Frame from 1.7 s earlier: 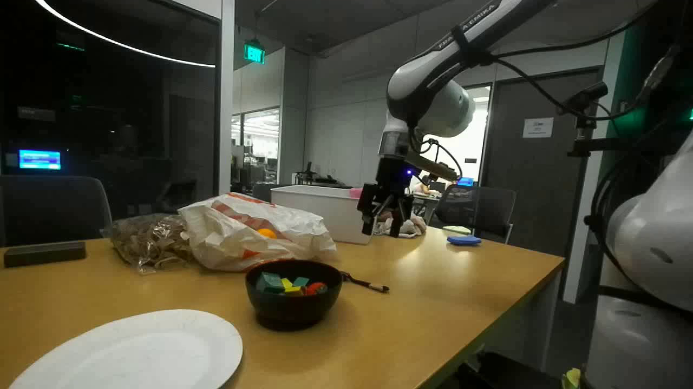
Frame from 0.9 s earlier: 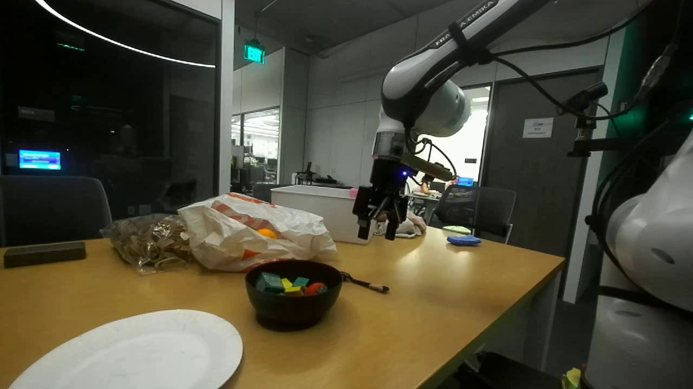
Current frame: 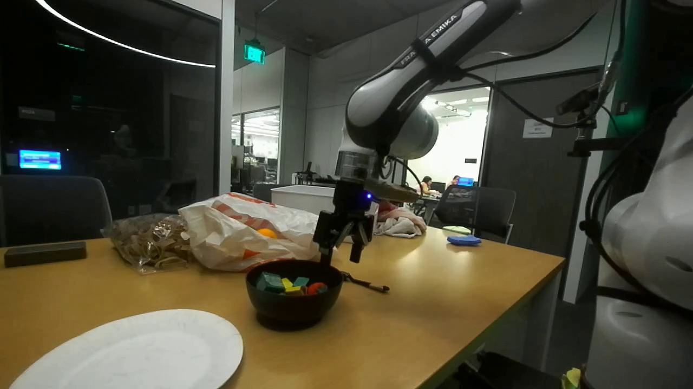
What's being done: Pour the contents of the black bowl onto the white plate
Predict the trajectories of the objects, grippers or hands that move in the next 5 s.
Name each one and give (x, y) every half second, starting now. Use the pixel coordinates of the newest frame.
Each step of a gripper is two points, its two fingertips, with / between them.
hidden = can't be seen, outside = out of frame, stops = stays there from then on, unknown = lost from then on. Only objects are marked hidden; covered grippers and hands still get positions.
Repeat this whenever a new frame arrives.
black bowl: (293, 294) (293, 294) (292, 293) (287, 290) (276, 280) (263, 274) (238, 282) (208, 264) (194, 273) (171, 278) (162, 280)
green block: (270, 284) (270, 284) (267, 286) (262, 288) (250, 281) (234, 277) (210, 291) (180, 277) (161, 293) (130, 306) (125, 317)
green block: (300, 284) (300, 284) (299, 284) (295, 281) (284, 272) (271, 266) (248, 270) (219, 254) (203, 264) (184, 268) (178, 271)
green block: (281, 300) (281, 300) (280, 302) (276, 302) (265, 295) (251, 292) (228, 306) (202, 289) (187, 299) (153, 300) (146, 306)
yellow block: (286, 284) (286, 284) (284, 284) (279, 284) (266, 273) (251, 266) (225, 273) (196, 257) (177, 267) (148, 276) (135, 291)
yellow block: (292, 291) (292, 291) (291, 291) (287, 289) (276, 280) (262, 275) (238, 285) (211, 269) (198, 280) (174, 286) (164, 287)
red toy strawberry: (316, 292) (316, 292) (315, 291) (311, 288) (301, 279) (289, 272) (269, 279) (240, 263) (217, 286) (158, 323) (159, 327)
orange round piece: (302, 306) (302, 306) (300, 306) (296, 305) (286, 298) (274, 295) (258, 309) (226, 295) (213, 310) (196, 316) (191, 317)
gripper: (354, 261)/(327, 267) (340, 276)/(320, 282) (330, 283)/(325, 284) (321, 275)/(318, 275) (312, 261)/(309, 262) (296, 250)/(294, 251) (274, 248)/(272, 250) (245, 221)/(242, 224) (232, 228)/(229, 231) (203, 220)/(200, 224) (215, 228)/(213, 232)

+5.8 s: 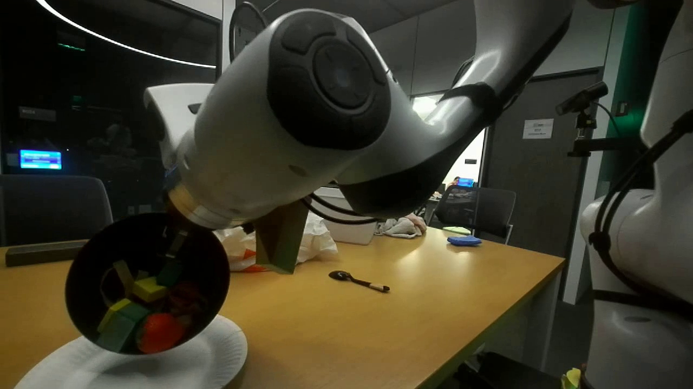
black bowl: (147, 284) (131, 262) (154, 266) (139, 259) (115, 247) (132, 258) (104, 225) (147, 232) (225, 196) (277, 204) (287, 244)
green block: (116, 334) (85, 363) (75, 368) stops
green block: (169, 274) (133, 281) (136, 356) (138, 366) stops
green block: (133, 317) (187, 361) (186, 379) stops
yellow block: (115, 316) (144, 345) (171, 374) stops
yellow block: (148, 290) (139, 306) (199, 360) stops
red toy strawberry: (159, 333) (113, 374) (76, 386) stops
orange round piece: (182, 319) (166, 290) (178, 344) (184, 347) stops
gripper: (174, 218)/(172, 222) (147, 183)/(144, 188) (174, 202)/(172, 207) (162, 191)/(160, 197) (143, 179)/(141, 185) (157, 194)/(155, 200) (136, 157)/(134, 163) (174, 175)/(172, 180) (248, 152)/(246, 156) (295, 167)/(294, 169) (303, 211)/(301, 213)

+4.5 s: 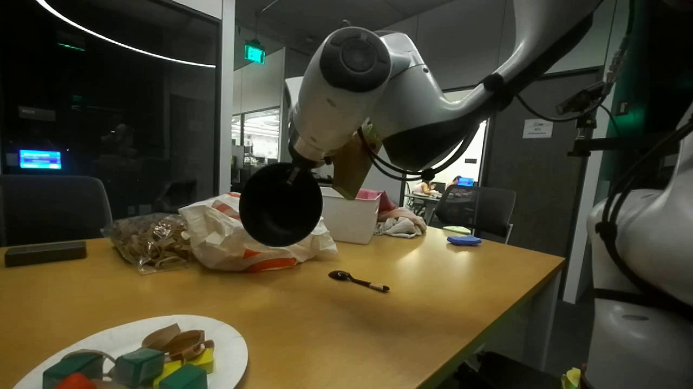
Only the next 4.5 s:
black bowl: (280, 204) (288, 247) (299, 281) (300, 291) (291, 289) (280, 294) (283, 298) stops
gripper: (297, 170)/(295, 173) (304, 213)/(302, 216) (318, 255)/(317, 257) (319, 268)/(317, 269) (308, 272)/(307, 273) (296, 275)/(295, 275) (298, 280)/(297, 281) (300, 278)/(294, 283) (303, 264)/(292, 277) (310, 265)/(299, 281)

